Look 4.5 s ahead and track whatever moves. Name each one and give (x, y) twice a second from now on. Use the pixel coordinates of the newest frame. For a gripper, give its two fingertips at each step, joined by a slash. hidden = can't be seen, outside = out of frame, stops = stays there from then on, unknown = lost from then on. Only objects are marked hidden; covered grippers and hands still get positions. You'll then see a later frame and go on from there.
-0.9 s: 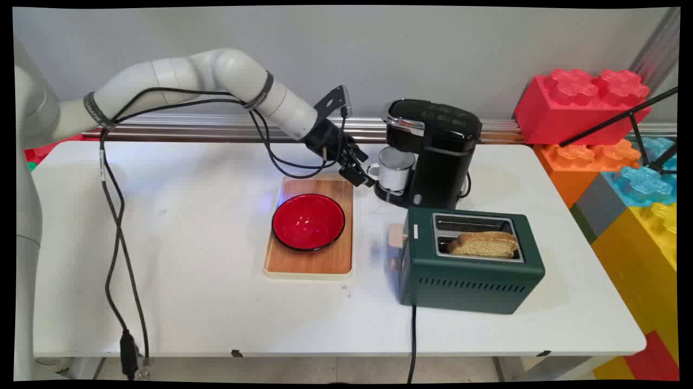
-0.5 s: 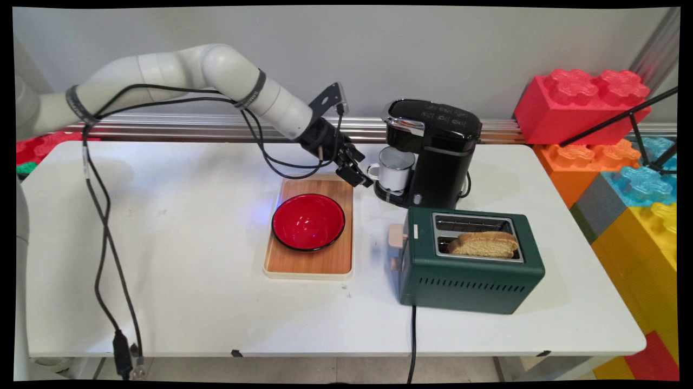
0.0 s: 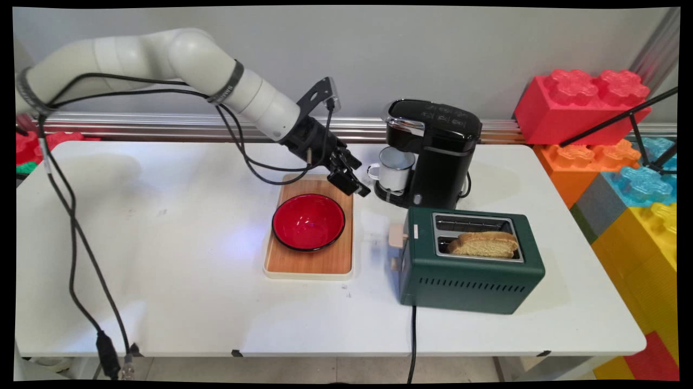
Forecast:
black robot gripper: (366, 192)/(358, 164) (368, 209)/(363, 176) (370, 225)/(367, 189) (377, 230)/(375, 203) (379, 221)/(379, 217) (385, 226)/(386, 221) (394, 229)/(395, 225) (401, 234)/(402, 230) (401, 239)/(402, 235) (398, 244)/(400, 240)

